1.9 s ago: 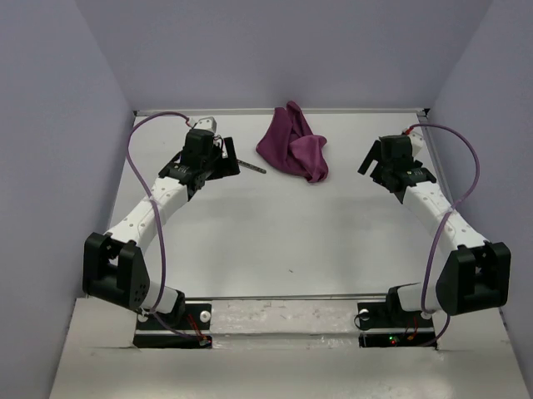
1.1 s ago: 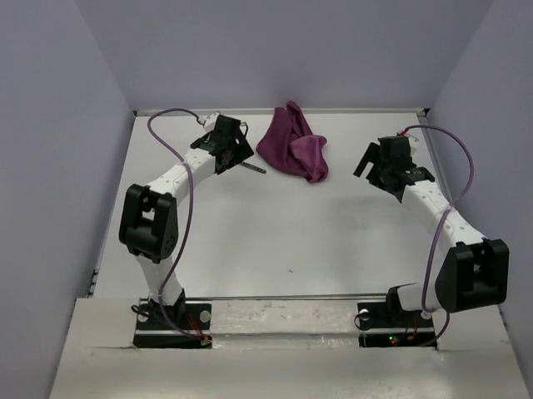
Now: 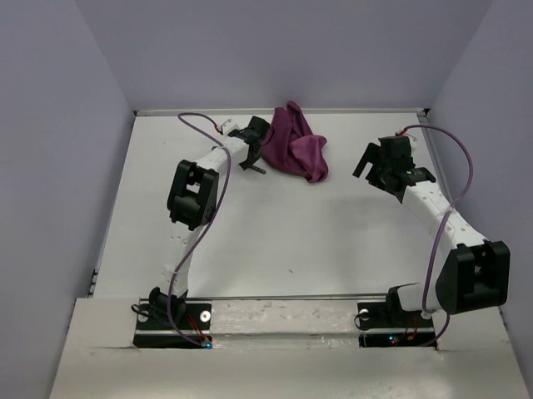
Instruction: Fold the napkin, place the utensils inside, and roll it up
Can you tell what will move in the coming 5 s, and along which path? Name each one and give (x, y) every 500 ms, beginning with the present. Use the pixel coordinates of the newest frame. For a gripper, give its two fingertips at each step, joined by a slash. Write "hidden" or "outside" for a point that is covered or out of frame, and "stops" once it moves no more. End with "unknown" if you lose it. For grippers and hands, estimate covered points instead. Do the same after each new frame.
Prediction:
purple cloth napkin: (293, 147) (293, 147) (293, 147) (293, 147) (293, 147) (294, 146) (288, 147) (284, 149) (284, 149) (284, 137) (293, 137)
metal spoon: (238, 161) (207, 165) (191, 168) stops
robot's left gripper: (244, 166)/(247, 163) (217, 171)/(218, 169) (191, 177)/(200, 173) (204, 145)/(228, 138) (250, 142)/(270, 140) (264, 149)/(264, 149) (267, 123)/(267, 123) (268, 128)/(268, 128) (269, 129)/(269, 129) (266, 122)/(266, 122) (232, 47)/(232, 47)
robot's right gripper: (359, 171)/(385, 183) (358, 173)/(383, 185) (354, 175)/(378, 187) (352, 175)/(377, 186) (359, 170)/(385, 182) (356, 171)/(382, 182) (309, 161)/(332, 166) (303, 154)/(305, 155) (291, 147)/(309, 154) (302, 142)/(302, 142) (365, 83)/(365, 83)

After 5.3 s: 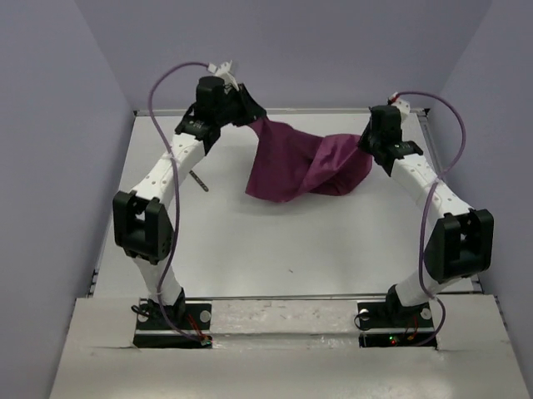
purple cloth napkin: (304, 163) (306, 183) (306, 183) (306, 183) (303, 180) (298, 180) (292, 183) (294, 188) stops
robot's left gripper: (261, 111)/(264, 110) (238, 151)/(258, 145) (271, 203)/(287, 202) (282, 213)/(294, 211) (277, 209)/(289, 206) (257, 197)/(267, 193) (250, 190)/(261, 186) (230, 177)/(252, 172) (227, 210)/(249, 207) (243, 208)/(250, 207) (250, 207)/(250, 207)
robot's right gripper: (364, 139)/(372, 142) (356, 153)/(382, 162) (333, 156)/(354, 160) (326, 153)/(341, 155) (338, 157)/(338, 157) (349, 144)/(349, 144) (347, 225)/(347, 225) (343, 214)/(366, 224) (337, 215)/(363, 224) (334, 214)/(361, 222) (327, 211)/(354, 216)

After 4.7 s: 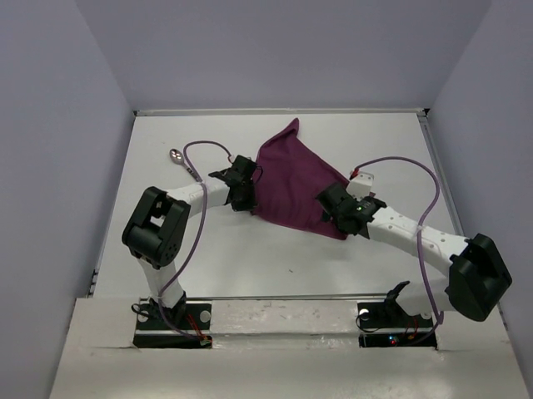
purple cloth napkin: (297, 188) (298, 187) (298, 186) (298, 185) (298, 185) (297, 185) (300, 179) (312, 157) (308, 128) (308, 131) (306, 117)
robot's left gripper: (251, 208)/(251, 208) (251, 204)/(251, 204) (252, 205)/(252, 205) (251, 206)/(251, 206) (251, 206)/(251, 206) (251, 206)/(251, 206) (248, 202)/(248, 202) (241, 129)/(241, 129) (210, 75)/(210, 75) (217, 63)/(217, 63) (226, 45)/(226, 45)
robot's right gripper: (333, 213)/(360, 221) (320, 216)/(346, 217) (322, 213)/(341, 214) (335, 210)/(350, 212) (340, 209)/(352, 211) (339, 211)/(348, 212) (359, 195)/(359, 195) (384, 119)/(384, 119) (439, 77)/(439, 77) (447, 71)/(447, 71) (420, 63)/(420, 63)

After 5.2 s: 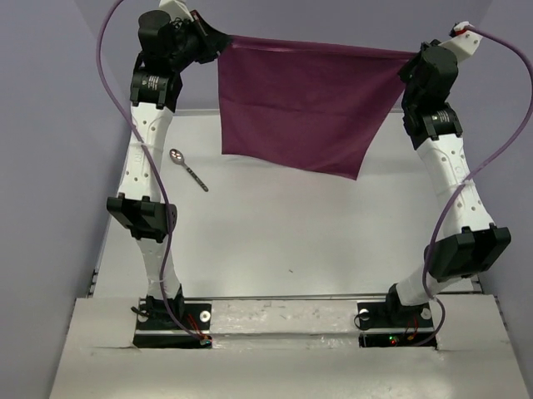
purple cloth napkin: (304, 101) (315, 96) (312, 146) (309, 195) (309, 195) (310, 198) (312, 205) (312, 206) (312, 206) (311, 207) (309, 209)
robot's left gripper: (228, 36)/(228, 36) (232, 69)/(232, 69) (247, 195)/(247, 195) (231, 210)/(253, 203) (249, 186)/(269, 179) (251, 199)/(270, 192) (246, 213)/(265, 206) (245, 178)/(266, 173) (253, 181)/(272, 176) (247, 201)/(266, 197) (240, 209)/(261, 206)
robot's right gripper: (421, 54)/(421, 54) (423, 74)/(423, 74) (396, 177)/(396, 177) (382, 197)/(400, 209) (351, 183)/(368, 193) (349, 200)/(364, 211) (351, 212)/(367, 225) (362, 174)/(385, 188) (361, 167)/(385, 180) (358, 168)/(383, 179) (356, 161)/(381, 172)

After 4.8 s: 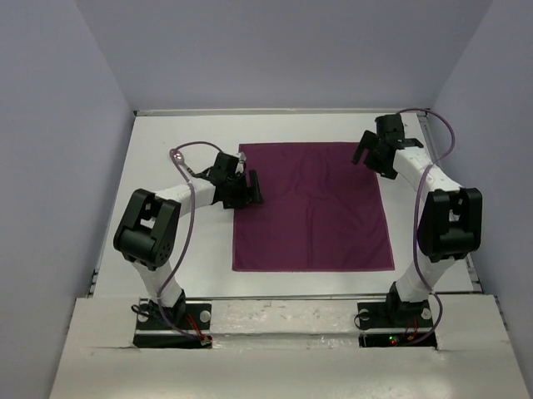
robot's left gripper: (243, 206)/(263, 202) (238, 200)/(260, 197) (229, 169)/(253, 167) (223, 177)/(248, 173) (223, 179)/(248, 174) (224, 179)/(248, 175) (224, 179)/(248, 175) (224, 179)/(248, 175) (225, 181)/(250, 178) (210, 164)/(235, 160) (204, 163)/(229, 158)
robot's right gripper: (358, 163)/(382, 174) (356, 152)/(380, 162) (359, 142)/(373, 147) (356, 139)/(368, 144) (362, 141)/(363, 141) (362, 135)/(372, 139) (363, 137)/(373, 141) (365, 143)/(366, 143) (368, 135)/(368, 135) (375, 125)/(375, 125) (326, 152)/(326, 152)

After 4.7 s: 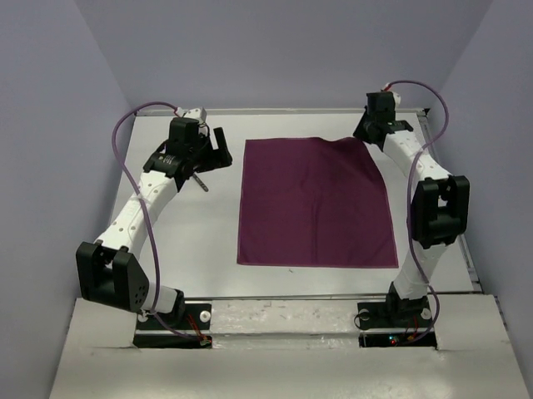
purple cloth napkin: (313, 204) (302, 215) (295, 222) stops
robot's left gripper: (206, 163)/(231, 158) (203, 163)/(228, 157) (203, 168)/(227, 162) (202, 168)/(226, 162) (202, 172)/(226, 166) (202, 174)/(226, 167) (202, 174)/(226, 168) (202, 175)/(226, 168) (221, 190)/(244, 187) (249, 193)/(271, 190) (252, 190)/(274, 187)
robot's right gripper: (359, 134)/(359, 134) (299, 171)/(299, 171) (263, 205)/(263, 205) (253, 220)/(253, 220) (248, 228)/(248, 228) (246, 233)/(246, 233) (241, 238)/(241, 238) (236, 242)/(246, 235) (298, 214)/(309, 214) (350, 225)/(355, 227) (365, 250)/(371, 255)

